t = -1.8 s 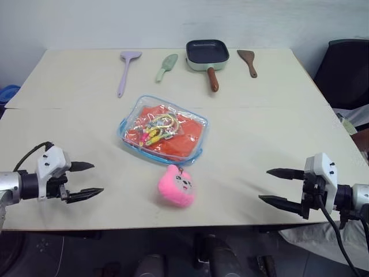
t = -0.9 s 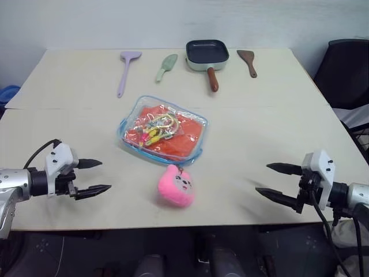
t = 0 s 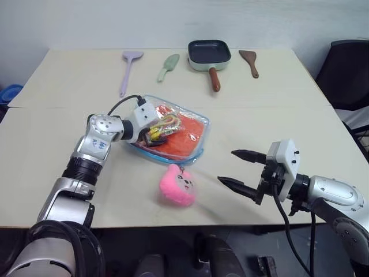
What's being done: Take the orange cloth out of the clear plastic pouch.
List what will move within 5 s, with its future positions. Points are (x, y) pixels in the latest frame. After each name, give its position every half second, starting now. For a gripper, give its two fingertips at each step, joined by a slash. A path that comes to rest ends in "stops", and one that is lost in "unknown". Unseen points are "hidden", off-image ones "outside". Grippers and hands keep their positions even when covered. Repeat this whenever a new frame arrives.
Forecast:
bag of colourful cables: (159, 127) (155, 121) (69, 121) (42, 150) (48, 157) hidden (48, 157) stops
clear plastic pouch with blue trim: (164, 130) (164, 130) (164, 130) (164, 130) (164, 130) (164, 130) (168, 130) (184, 136) (193, 140) stops
orange cloth: (165, 132) (165, 132) (165, 132) (165, 132) (165, 132) (165, 132) (169, 131) (183, 136) (192, 139) stops
pink plush keychain: (176, 186) (176, 186) (176, 186) (176, 186) (176, 186) (176, 186) (181, 183) (193, 180) (201, 179) (203, 178) (206, 177)
left gripper: (160, 123)/(167, 140) (158, 125)/(161, 130) (76, 124)/(77, 127) (49, 148)/(51, 151) (77, 121)/(93, 147) (135, 128)/(133, 154) (140, 141)/(140, 151) (158, 155)/(158, 157) (166, 152)/(168, 161) (179, 156)/(182, 168) (196, 167)/(197, 175)
right gripper: (231, 152)/(217, 177) (229, 147)/(216, 172) (213, 149)/(205, 177) (206, 152)/(200, 181) (208, 155)/(202, 183) (216, 156)/(206, 184) (219, 157)/(208, 184) (221, 157)/(209, 184) (223, 158)/(212, 185) (229, 159)/(218, 186) (234, 157)/(224, 184)

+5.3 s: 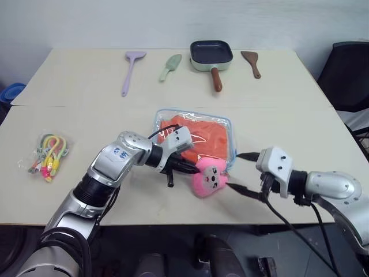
clear plastic pouch with blue trim: (195, 141) (195, 141) (195, 140) (197, 139) (201, 139) (200, 143) (201, 143) (205, 141) (208, 138) stops
orange cloth: (194, 140) (194, 140) (195, 140) (197, 139) (202, 138) (200, 143) (201, 144) (205, 142) (208, 139) stops
pink plush keychain: (209, 177) (203, 175) (196, 174) (175, 168) (135, 157) (121, 154) (131, 154) (136, 150) (140, 149) stops
left gripper: (200, 170)/(200, 172) (193, 169)/(193, 171) (184, 168)/(184, 170) (162, 163)/(162, 165) (120, 151)/(120, 153) (106, 146)/(109, 150) (114, 136)/(121, 150) (138, 129)/(140, 153) (171, 144)/(168, 167) (172, 137)/(170, 161) (175, 125)/(173, 148)
right gripper: (236, 155)/(225, 183) (236, 153)/(229, 172) (230, 158)/(228, 167) (228, 161)/(229, 165) (234, 162)/(235, 166) (237, 162)/(238, 173) (239, 155)/(234, 179) (234, 151)/(222, 179) (230, 155)/(217, 183) stops

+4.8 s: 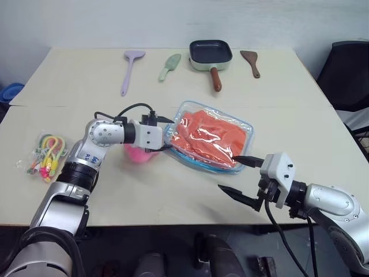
clear plastic pouch with blue trim: (209, 137) (209, 137) (211, 137) (219, 135) (224, 134) (226, 134) (225, 134) (224, 132) (225, 132) (225, 134) (212, 129)
orange cloth: (209, 138) (209, 138) (211, 138) (217, 136) (222, 134) (224, 134) (223, 133) (223, 131) (220, 140) (214, 179) (248, 188)
pink plush keychain: (141, 148) (141, 148) (143, 148) (154, 144) (163, 147) (164, 146) (165, 146) (165, 147) (165, 147) (161, 145) (155, 146)
left gripper: (175, 122)/(173, 145) (175, 128)/(172, 151) (177, 128)/(174, 144) (190, 139)/(189, 144) (201, 140)/(201, 142) (204, 141)/(204, 143) (204, 141)/(204, 142) (204, 140)/(204, 142) (203, 137)/(203, 139) (191, 126)/(192, 129) (178, 130)/(178, 132)
right gripper: (231, 158)/(217, 185) (231, 157)/(218, 184) (232, 156)/(217, 183) (229, 154)/(215, 181) (220, 157)/(215, 166) (228, 151)/(220, 160) (229, 147)/(219, 155) (226, 143)/(220, 150) (222, 153)/(220, 156) (223, 191)/(224, 195) (261, 190)/(262, 193)

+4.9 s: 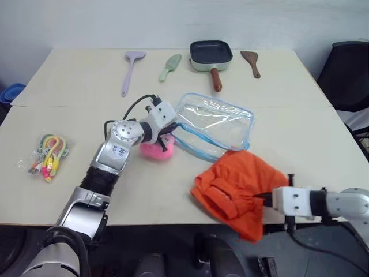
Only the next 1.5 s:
clear plastic pouch with blue trim: (212, 128) (210, 133) (210, 141) (211, 148)
orange cloth: (240, 192) (283, 172) (285, 158) (288, 145)
pink plush keychain: (157, 145) (150, 152) (148, 156) (145, 159)
left gripper: (178, 123)/(178, 126) (178, 155)/(178, 157) (178, 160)/(178, 162) (178, 164)/(178, 168)
right gripper: (253, 196)/(254, 199) (295, 170)/(293, 173) (294, 166)/(292, 169) (293, 162)/(291, 164)

